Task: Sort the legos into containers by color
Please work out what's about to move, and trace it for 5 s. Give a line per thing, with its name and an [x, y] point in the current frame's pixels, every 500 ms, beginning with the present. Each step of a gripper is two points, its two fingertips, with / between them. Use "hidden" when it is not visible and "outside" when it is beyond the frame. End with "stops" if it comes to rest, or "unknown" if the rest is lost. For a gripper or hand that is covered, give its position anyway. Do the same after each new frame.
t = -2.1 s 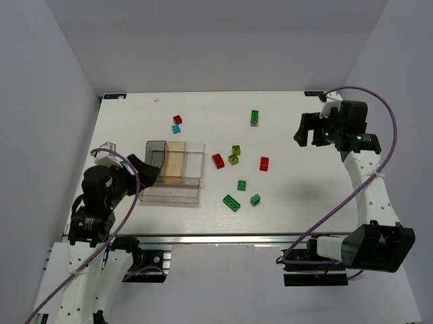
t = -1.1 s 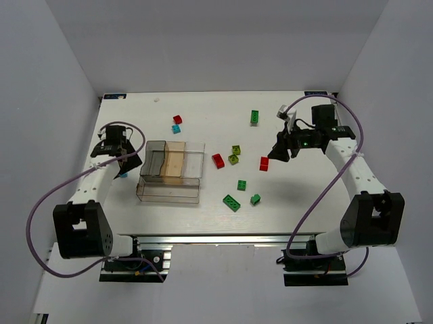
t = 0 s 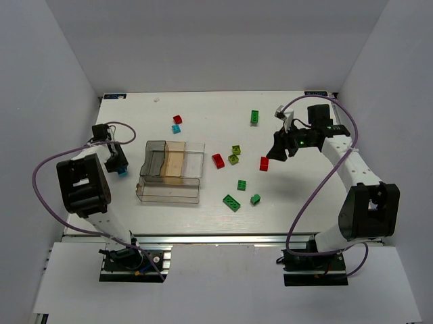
long blue brick: [122, 171] [136, 157] [154, 157] [156, 159] [156, 159] [156, 159] [156, 159] [156, 159] [156, 159] [156, 159] hidden
robot's left gripper: [118, 170]/[125, 167] [134, 149]/[140, 147] [153, 158]/[161, 156] [150, 151]/[156, 149] [152, 126]/[165, 119] [172, 127]/[183, 124] [169, 132]/[179, 129] [169, 134]/[176, 133] [153, 122]/[161, 119] [153, 153]/[161, 150] [151, 147]/[164, 143]
robot's right gripper: [267, 156]/[272, 149] [267, 154]/[269, 151] [264, 157]/[267, 152] [248, 141]/[252, 136] [201, 126]/[210, 121] [229, 116]/[234, 115] [252, 125]/[259, 124] [260, 129]/[262, 129] [258, 143]/[258, 143] [254, 149]/[261, 144] [239, 161]/[247, 154]

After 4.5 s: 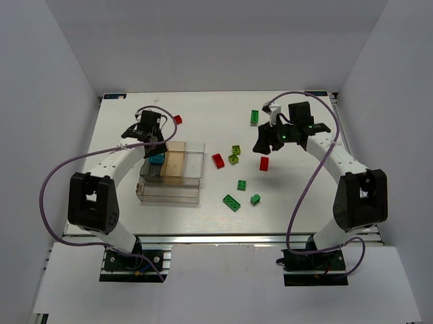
long red brick: [218, 161] [218, 161] [218, 161] [222, 158] [222, 152] [187, 153] [173, 165] [173, 170] stops
robot's left gripper: [152, 154]/[162, 151] [151, 146]/[164, 142] [146, 168]/[161, 159] [146, 172]/[160, 163] [146, 174]/[160, 164] [147, 171]/[161, 163] [147, 171]/[161, 161] [163, 132]/[166, 130] [170, 118]/[183, 111] [171, 123]/[182, 117] [175, 121]/[181, 118]
robot's right gripper: [253, 150]/[262, 144] [238, 162]/[245, 155] [216, 164]/[226, 157] [213, 161]/[218, 157] [219, 149]/[224, 145] [178, 155]/[182, 151] [165, 156]/[173, 153] [196, 126]/[196, 126] [249, 146]/[261, 139] [258, 149]/[270, 144] [262, 149]/[271, 145]

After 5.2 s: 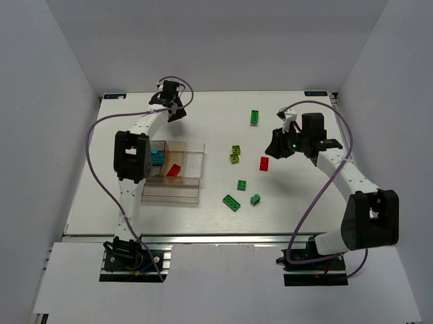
long red brick: [264, 163] [264, 163] [264, 163] [264, 163] [265, 164] [252, 152] [196, 150] [174, 156] [177, 158] hidden hidden
robot's left gripper: [175, 118]/[182, 115] [166, 134]/[173, 131] [169, 159]/[180, 155] [164, 147]/[178, 143] [153, 161]/[167, 155] [149, 168]/[162, 161] [144, 173]/[156, 166] [143, 177]/[155, 168] [160, 167]/[165, 164] [185, 163]/[195, 158] [232, 177]/[246, 174]
robot's right gripper: [266, 151]/[271, 149] [266, 158]/[277, 155] [264, 151]/[279, 149] [260, 154]/[274, 153] [259, 162]/[271, 162] [256, 160]/[263, 158] [186, 142]/[190, 138] [167, 156]/[172, 152] [173, 148]/[173, 148] [247, 127]/[255, 125] [267, 141]/[278, 140]

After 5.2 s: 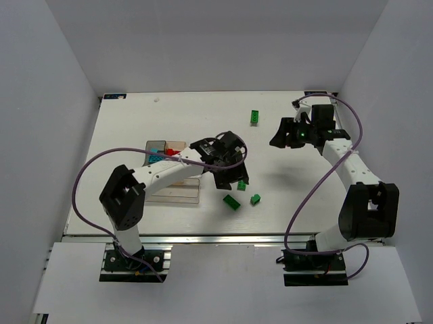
long green brick: [231, 202] [231, 202] [231, 202] [234, 200] [229, 172] [193, 158] [191, 164] [198, 166] stops
small narrow green brick: [255, 199] [255, 199] [255, 199] [255, 199] [255, 199] [255, 199] [255, 199] [255, 199] [251, 195] [222, 163] hidden
robot's left gripper: [231, 188]/[247, 183] [232, 204]/[249, 196] [227, 206]/[243, 198] [230, 200]/[236, 197] [227, 172]/[234, 170] [188, 155]/[195, 153] [179, 157]/[192, 156] [175, 160]/[196, 155] [166, 178]/[184, 170] [164, 182]/[179, 175] [167, 181]/[183, 174]
robot's right gripper: [270, 143]/[281, 142] [275, 153]/[286, 153] [277, 157]/[288, 157] [277, 157]/[289, 157] [278, 161]/[281, 160] [264, 181]/[270, 174] [258, 200]/[261, 184] [262, 209]/[256, 191] [255, 202]/[253, 197] [217, 164]/[217, 159] [191, 165]/[194, 161]

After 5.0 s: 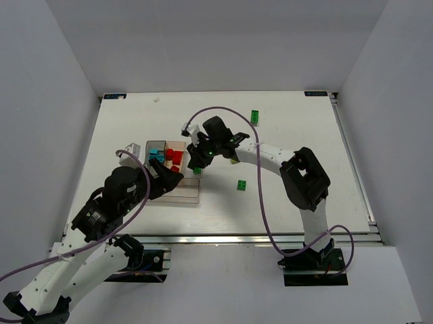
square green brick: [242, 185] [242, 185] hidden hidden [241, 185] hidden [189, 163] [189, 163] hidden hidden hidden
robot's left gripper: [167, 181]/[182, 174] [194, 174]/[200, 172] [234, 182]/[252, 182] [234, 185]/[251, 188] [237, 182]/[244, 183] [191, 146]/[199, 145] [179, 155]/[195, 154] [183, 155]/[202, 152] [177, 166]/[195, 159] stops
robot's right gripper: [191, 165]/[194, 161] [195, 154]/[198, 149] [267, 142]/[277, 141] [283, 151]/[293, 151] [283, 155]/[293, 155] [275, 169]/[287, 165] [269, 161]/[282, 156] [255, 116]/[271, 117] [247, 115]/[260, 115] [249, 112]/[262, 112] [252, 116]/[258, 116]

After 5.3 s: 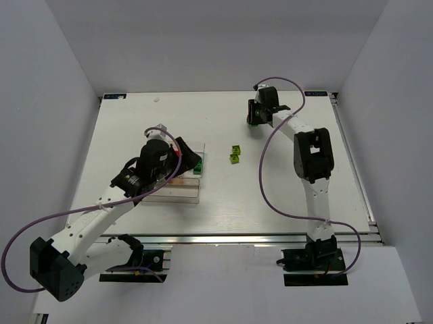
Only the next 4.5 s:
green and lime brick stack: [252, 119] [249, 137] [245, 146] [241, 152] [240, 151] [240, 150] [241, 149] [240, 150] [238, 150] [236, 151]
robot's left gripper: [183, 165]/[200, 158] [205, 151]/[219, 147] [219, 153]/[227, 156] [234, 147]/[243, 155] [234, 147]/[243, 154] [234, 148]/[240, 153] [238, 149]/[242, 152] [237, 150]/[241, 153] [235, 149]/[239, 152] [232, 149]/[236, 153]
robot's right gripper: [249, 120]/[256, 120] [251, 132]/[252, 129] [246, 149]/[244, 144] [241, 155]/[238, 151] stops

